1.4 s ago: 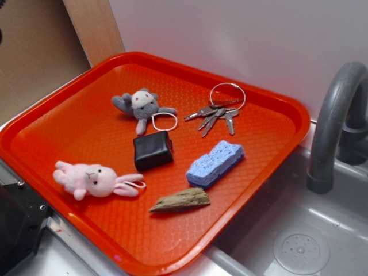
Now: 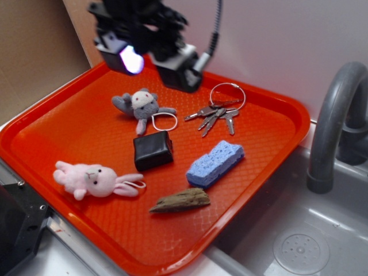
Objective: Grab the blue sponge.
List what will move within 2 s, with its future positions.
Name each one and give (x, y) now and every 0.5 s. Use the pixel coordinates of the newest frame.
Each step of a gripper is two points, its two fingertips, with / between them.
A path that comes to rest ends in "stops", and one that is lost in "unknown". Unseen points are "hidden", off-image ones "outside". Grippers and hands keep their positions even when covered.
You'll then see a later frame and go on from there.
blue sponge: (215, 164) (215, 164) (215, 164) (200, 149) (148, 71)
black robot gripper: (128, 69)/(176, 86) (172, 122)/(217, 143) (188, 159)/(229, 182) (185, 144)/(216, 165) (136, 68)/(167, 86)

